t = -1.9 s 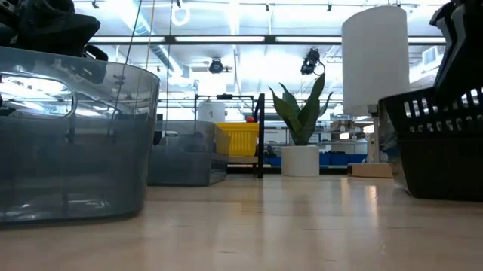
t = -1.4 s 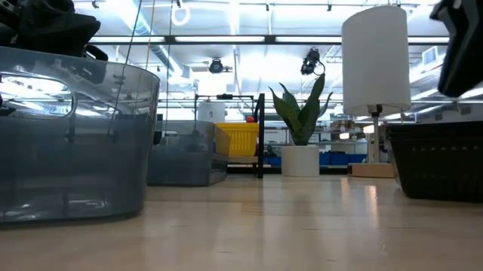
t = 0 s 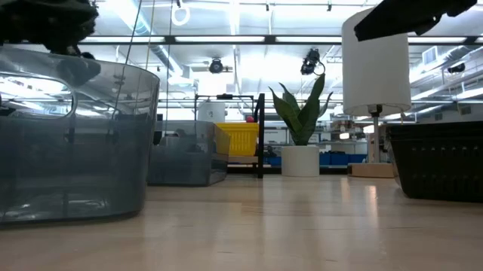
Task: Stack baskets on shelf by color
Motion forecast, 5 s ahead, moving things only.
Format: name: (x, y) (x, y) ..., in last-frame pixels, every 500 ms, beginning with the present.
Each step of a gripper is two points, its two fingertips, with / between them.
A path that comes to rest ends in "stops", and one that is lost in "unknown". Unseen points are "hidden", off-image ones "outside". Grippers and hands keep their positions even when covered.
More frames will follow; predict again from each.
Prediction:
translucent gray bin: (66, 135) (66, 135) (66, 135) (66, 133) (66, 118) (66, 104) (88, 62) (129, 38) (162, 57) (170, 92) (168, 115)
robot's left gripper: (97, 19)/(97, 19) outside outside (78, 27)/outside (50, 103)/(2, 66) outside outside (98, 3)/(97, 3) (142, 61)/(142, 61) (153, 103)/(153, 103) (164, 105)/(157, 105)
robot's right gripper: (355, 33)/(354, 37) (367, 29)/(365, 33) (368, 29)/(367, 34) (369, 26)/(368, 31) (369, 26)/(368, 31) (369, 26)/(368, 31) (369, 25)/(367, 30) (369, 24)/(367, 30) (376, 21)/(373, 26) (381, 12)/(377, 20) (380, 12)/(377, 19)

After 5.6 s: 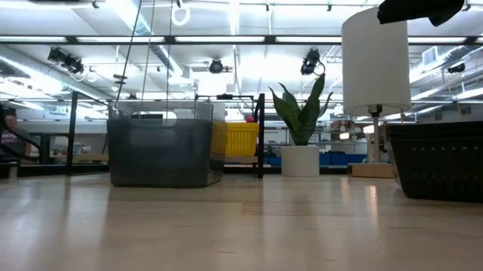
translucent gray bin: (166, 142) (166, 142) (166, 142) (166, 142) (166, 142) (166, 142) (162, 141) (158, 140) (154, 139) (155, 139) (128, 94)
translucent gray bin: (166, 154) (166, 154) (166, 154) (166, 154) (166, 154) (166, 154) (162, 153) (157, 153) (153, 153) (153, 152) (127, 105)
translucent gray bin: hidden hidden hidden hidden (60, 34) (115, 44) (136, 70) (147, 99) (155, 122) (156, 123) (127, 79)
robot's left gripper: outside outside outside outside outside (93, 41)/(93, 41) (142, 85)/(142, 85) (146, 100)/(140, 99) (150, 115)/(130, 115) (133, 135)/(127, 137) (106, 81)/(105, 80)

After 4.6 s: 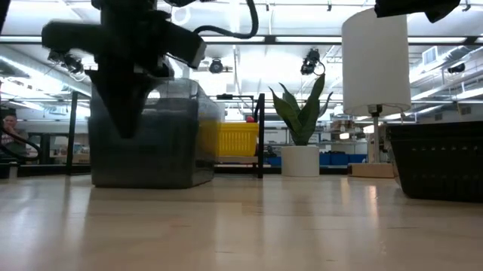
translucent gray bin: (155, 139) (121, 82) (150, 89) (167, 106) (174, 117) (178, 123) stops
translucent gray bin: (153, 152) (121, 93) (150, 98) (167, 114) (174, 124) (178, 129) stops
translucent gray bin: (156, 123) (120, 68) (150, 79) (167, 98) (174, 110) (179, 115) stops
black slotted basket: (447, 155) (447, 155) (447, 155) (447, 155) (447, 155) (447, 155) (447, 155) (447, 155) (447, 155) (447, 155) (431, 154)
black slotted basket: (448, 165) (448, 165) (448, 165) (448, 165) (448, 165) (448, 165) (448, 165) (448, 165) (448, 165) (448, 165) (432, 164)
robot's left gripper: (127, 134)/(126, 134) (106, 75)/(106, 75) (138, 88)/(138, 88) (158, 102)/(157, 102) (165, 118)/(164, 118) (171, 120)/(169, 120) (173, 116)/(169, 119) (185, 83)/(181, 85) (251, 28)/(252, 17) (285, 12)/outside (265, 33)/(264, 21)
robot's right gripper: (377, 5)/(374, 13) (380, 4)/(375, 13) (379, 2)/(375, 11) (379, 3)/(375, 11) (379, 2)/(375, 10) (380, 1)/(376, 10) (385, 1)/(379, 11) (385, 2)/(379, 11) outside/(388, 2) (427, 33)/(424, 38) outside

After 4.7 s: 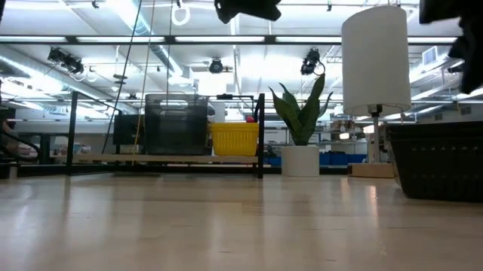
black slotted basket: (447, 155) (420, 154) (394, 153) (354, 152) (311, 152) (294, 151) (292, 151) (256, 126) (176, 77) (115, 85) (92, 102)
black slotted basket: (448, 165) (421, 164) (394, 163) (354, 163) (310, 163) (293, 163) (292, 162) (256, 136) (175, 86) (113, 93) (90, 108)
robot's left gripper: (276, 16)/(277, 0) (232, 46)/(228, 37) (185, 60)/(176, 54) (180, 61)/(172, 54) (265, 54)/(269, 39) (308, 101)/(333, 81) (298, 159)/(311, 159) (256, 144)/(257, 144) (164, 68)/(163, 68) (103, 55)/(102, 55) (74, 107)/(74, 107)
robot's right gripper: (464, 92)/(463, 93) outside (468, 177)/(468, 177) (330, 138)/(330, 138) (382, 86)/(382, 86) (397, 18)/(397, 18) (404, 7)/(404, 7) (402, 4)/(402, 5) outside stops

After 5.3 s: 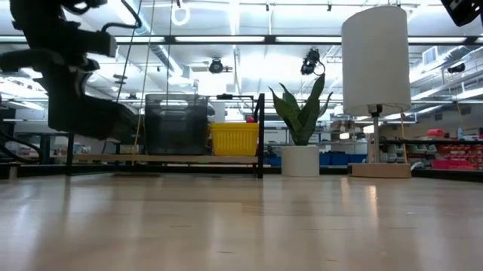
black slotted basket: (94, 115) (95, 117) (97, 123) (97, 136) (93, 141) (88, 145) (87, 145) (87, 145) (87, 145) (89, 138) (106, 122)
black slotted basket: (92, 121) (95, 123) (96, 129) (97, 141) (93, 148) (88, 151) (87, 152) (87, 152) (87, 151) (89, 144) (106, 128)
robot's left gripper: (83, 118)/(82, 118) (89, 121)/(88, 121) (94, 122)/(92, 125) (93, 128)/(92, 134) (104, 115)/(104, 119) (77, 116)/(67, 117) (68, 134)/(45, 144) (83, 145)/(70, 154) (78, 155)/(71, 160) (73, 138)/(71, 139) (95, 113)/(94, 113)

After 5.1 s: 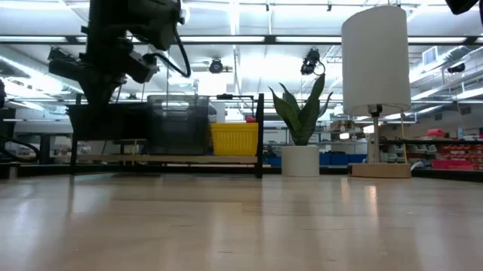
black slotted basket: (109, 119) (113, 126) (115, 135) stops
black slotted basket: (109, 124) (113, 131) (115, 140) stops
robot's left gripper: (97, 114)/(96, 114) (106, 120)/(105, 120) (112, 114)/(105, 119) (166, 56)/(168, 52) (170, 28)/(169, 24) (148, 36)/(148, 35) (137, 53)/(137, 53) (135, 62)/(135, 62) (131, 44)/(131, 44) (135, 48)/(133, 45) (135, 48)/(133, 46)
robot's right gripper: outside outside outside outside (366, 11)/(366, 11) (371, 22)/(371, 22) (360, 48)/(359, 48) (356, 65)/(356, 65) (361, 57)/(359, 59) stops

